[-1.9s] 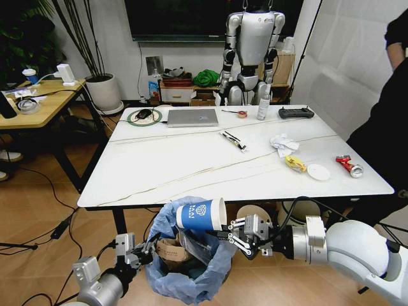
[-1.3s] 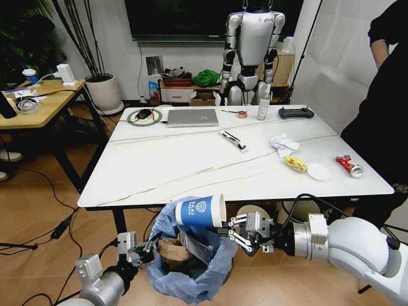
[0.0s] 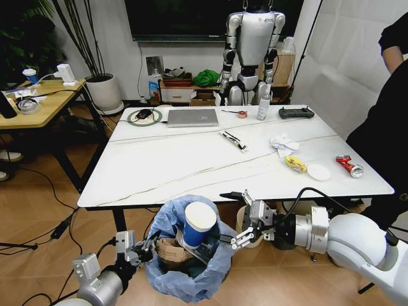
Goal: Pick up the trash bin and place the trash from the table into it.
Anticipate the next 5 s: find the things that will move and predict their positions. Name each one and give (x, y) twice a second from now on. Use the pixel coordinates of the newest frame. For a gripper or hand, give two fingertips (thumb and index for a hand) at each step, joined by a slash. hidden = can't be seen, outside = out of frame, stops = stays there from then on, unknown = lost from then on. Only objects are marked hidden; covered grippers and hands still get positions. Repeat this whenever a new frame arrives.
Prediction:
blue and white paper cup: (198, 225) (196, 227) (194, 227) (191, 226) (191, 225) (190, 225) (190, 225) (189, 224) (191, 224) (193, 222) (193, 220)
long black and white wrapper: (234, 141) (234, 141) (234, 141) (234, 141) (234, 141) (234, 141) (234, 141) (235, 140) (243, 122) (232, 118) (224, 152)
robot's left gripper: (158, 232)/(158, 232) (156, 236)/(156, 236) (155, 237)/(155, 236) (152, 236)/(152, 236) (151, 236)/(151, 236) (151, 235)/(151, 235) (150, 236)/(150, 236) (151, 235)/(151, 235) (152, 234)/(152, 234) (154, 231)/(155, 231) (153, 229)/(153, 229)
robot's right gripper: (221, 198)/(212, 231) (249, 153)/(230, 172) (266, 137)/(247, 144) (247, 144)/(231, 148) (246, 139)/(230, 144) (251, 143)/(236, 147) (245, 147)/(238, 148) (241, 148)/(241, 148) (254, 132)/(253, 132) (261, 121)/(261, 121) (252, 158)/(252, 158)

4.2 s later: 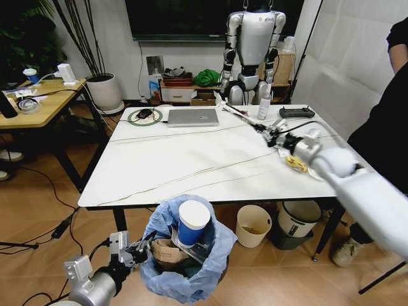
blue and white paper cup: (193, 223) (194, 222) (192, 219) (191, 219) (192, 219) (191, 220) (186, 220) (182, 221) (181, 219) (181, 216) (181, 214)
long black and white wrapper: (238, 114) (228, 121) (221, 173) (219, 188) (220, 193) (219, 198) (213, 203) (207, 208) (204, 207) (202, 205) (200, 207)
robot's right gripper: (255, 125)/(255, 125) (257, 133)/(257, 133) (249, 171)/(249, 171) (247, 183)/(247, 183) (248, 185)/(248, 185) (243, 193)/(243, 193) (240, 202)/(240, 202) (231, 203)/(231, 203) (236, 187)/(236, 187) (241, 172)/(241, 173) (228, 211)/(228, 211)

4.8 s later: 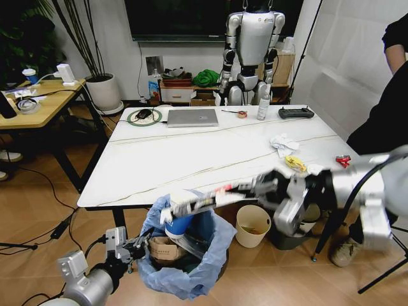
long black and white wrapper: (200, 203) (199, 214) (198, 224) stops
robot's right gripper: (231, 194)/(231, 194) (225, 214)/(226, 215) (222, 203)/(231, 219) (223, 196)/(237, 222) (251, 167)/(260, 192) (277, 113)/(259, 140) (301, 134)/(280, 136) (301, 155)/(282, 158) (301, 159)/(282, 163) (299, 163)/(286, 166) (294, 166)/(292, 167)

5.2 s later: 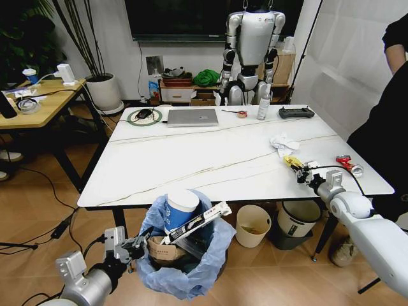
yellow snack bag: (294, 163) (288, 140) (228, 87) (200, 146) (186, 189) (185, 206) (177, 214) (173, 230) (177, 254) (182, 269) (182, 275)
robot's left gripper: (151, 229)/(151, 229) (152, 229)/(152, 229) (152, 230)/(152, 230) (152, 229)/(153, 229) (152, 229)/(152, 229) (152, 228)/(152, 228) (152, 229)/(152, 229) (152, 228)/(152, 228) (151, 228)/(151, 228) (149, 234)/(149, 234) (146, 237)/(146, 237)
robot's right gripper: (293, 166)/(293, 166) (286, 143)/(286, 143) (234, 98)/(234, 98) (198, 172)/(198, 172) (189, 202)/(189, 202) (188, 214)/(188, 215) (180, 222)/(180, 223) (181, 228)/(180, 232) (187, 218)/(178, 241) (195, 201)/(183, 229) (236, 139)/(214, 155)

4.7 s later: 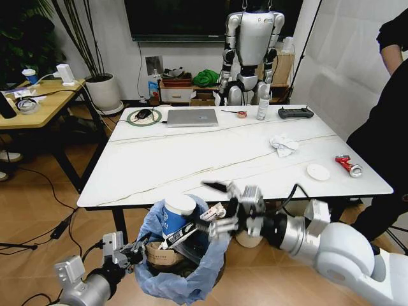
long black and white wrapper: (192, 228) (193, 231) (195, 235) (197, 235) (198, 236) (198, 235) (198, 234) (197, 234) (197, 233) (195, 232) (188, 231)
yellow snack bag: (182, 273) (182, 277) (182, 281) (185, 281) (187, 281) (187, 280) (187, 280) (187, 279) (186, 278) (184, 278) (178, 276)
human hand: outside outside outside outside outside outside outside (377, 191)/(384, 195) (351, 186)/(358, 190) (349, 189)/(355, 192) (358, 199)/(362, 203)
robot's right gripper: (203, 185)/(187, 214) (273, 125)/(249, 130) (334, 151)/(307, 150) (329, 193)/(304, 195) (326, 199)/(302, 200) (324, 199)/(301, 199) (320, 198)/(297, 199) (316, 197)/(293, 198) (312, 196)/(289, 198) (305, 177)/(281, 184) (283, 149)/(261, 159)

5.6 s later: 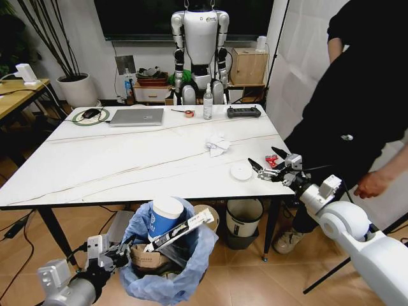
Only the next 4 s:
trash bin with blue liner: (168, 252) (157, 253) (158, 251) (161, 251) stops
blue and white paper cup: (164, 220) (155, 222) (155, 220) (158, 219) stops
long black and white wrapper: (179, 231) (170, 233) (170, 231) (172, 230) stops
yellow snack bag: (169, 276) (159, 277) (161, 276) (164, 275) stops
human hand: (355, 194)/(361, 197) (330, 170)/(335, 173) (330, 168)/(335, 170) stops
robot's left gripper: (133, 237)/(133, 237) (122, 239)/(122, 239) (123, 238)/(123, 238) (126, 238)/(126, 238) stops
robot's right gripper: (271, 149)/(252, 159) (264, 150)/(246, 161) (255, 154)/(238, 165) (253, 145)/(235, 155) (236, 160)/(220, 171) (238, 166)/(222, 177) (240, 169)/(225, 180) (241, 170)/(226, 181) (236, 174)/(230, 178)

